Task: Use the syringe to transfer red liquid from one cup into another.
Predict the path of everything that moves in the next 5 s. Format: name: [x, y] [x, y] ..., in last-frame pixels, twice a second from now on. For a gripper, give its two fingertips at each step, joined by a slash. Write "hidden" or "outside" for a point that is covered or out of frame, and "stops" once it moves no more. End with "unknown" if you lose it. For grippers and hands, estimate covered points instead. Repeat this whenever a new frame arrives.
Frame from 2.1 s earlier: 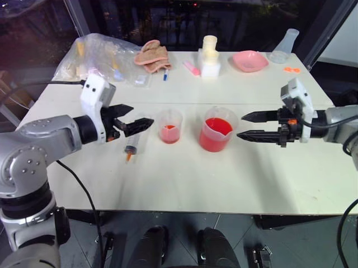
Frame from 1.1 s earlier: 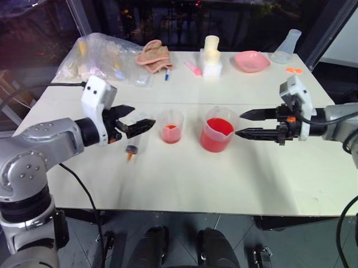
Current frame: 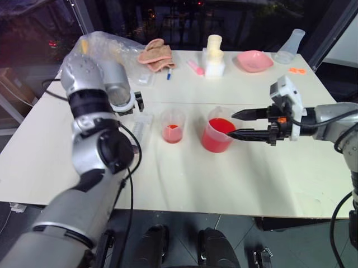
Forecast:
clear syringe with orange tip: [136, 135] [136, 135] [134, 135] [136, 135] [159, 119] [198, 94] [237, 69] [236, 85] [232, 95] [231, 97] [229, 97]
left gripper: [119, 110]/[142, 111] [119, 130]/[139, 130] [125, 131]/[142, 132] [129, 133]/[143, 134] [153, 117]/[168, 120] [192, 91]/[209, 96] [230, 64]/[250, 72] [230, 81]/[248, 91] [227, 91]/[245, 100] [225, 93]/[243, 102] [223, 93]/[241, 102]
right gripper: [231, 116]/[227, 134] [232, 116]/[227, 134] [233, 117]/[228, 134] [234, 117]/[228, 135] [242, 107]/[234, 122] [254, 90]/[243, 102] [267, 73]/[253, 82] [256, 74]/[240, 80] [250, 72]/[232, 78] [244, 69]/[230, 74] [237, 70]/[229, 73]

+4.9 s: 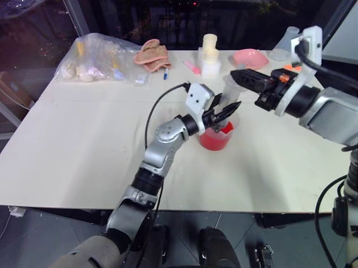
clear syringe with orange tip: [229, 97] [227, 97] [228, 95] [227, 96] [227, 96] [228, 95] [232, 63] [183, 32] [178, 79] [182, 90] [180, 91]
left gripper: [224, 93]/[242, 102] [222, 93]/[240, 101] [222, 91]/[240, 100] [220, 96]/[237, 104] [220, 96]/[237, 104] [220, 97]/[236, 104] [224, 66]/[246, 72] [174, 36]/[197, 38] [171, 81]/[189, 87] [175, 90]/[192, 97] [173, 90]/[189, 98]
right gripper: [238, 70]/[230, 73] [235, 69]/[227, 72] [236, 64]/[229, 66] [235, 63]/[228, 66] [236, 61]/[229, 64] [252, 60]/[235, 66] [266, 74]/[252, 82] [244, 79]/[232, 86] [228, 72]/[217, 80] [212, 69]/[201, 76] [199, 66]/[187, 71]

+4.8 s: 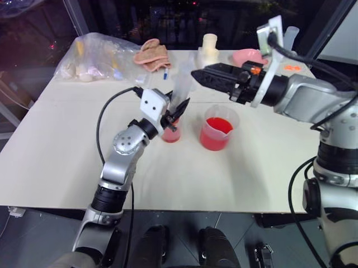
clear syringe with orange tip: [181, 90] [179, 91] [177, 92] [175, 92] [172, 94] [172, 98] [173, 99] [171, 100] [177, 83] [166, 54] [125, 66]
left gripper: [173, 90]/[190, 98] [172, 90]/[188, 97] [170, 91]/[186, 97] [168, 91]/[185, 97] [166, 92]/[183, 98] [166, 93]/[183, 99] [167, 94]/[185, 99] [164, 95]/[182, 99] [169, 78]/[190, 83] [157, 52]/[180, 55] [116, 60]/[134, 64]
right gripper: [204, 67]/[191, 73] [193, 64]/[183, 69] [183, 61]/[174, 65] [175, 62]/[168, 65] [170, 66]/[164, 68] [169, 74]/[163, 76] [169, 76]/[163, 79] [163, 79]/[156, 82] [210, 83]/[202, 85] [224, 88]/[216, 92] [222, 89]/[214, 93]

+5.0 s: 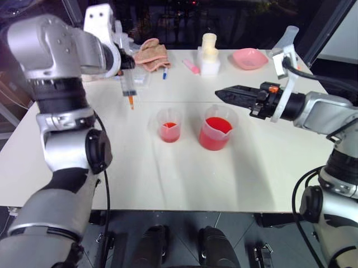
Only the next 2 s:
clear syringe with orange tip: [125, 66] [132, 114] [132, 133] [130, 140] [130, 140]
left gripper: [116, 60]/[134, 64] [125, 108]/[141, 110] [126, 127]/[145, 129] [120, 106]/[144, 109] [106, 82]/[131, 87]
right gripper: [222, 89]/[214, 93] [219, 90]/[211, 93] [219, 92]/[211, 95] [218, 94]/[210, 97] [219, 97]/[210, 102]

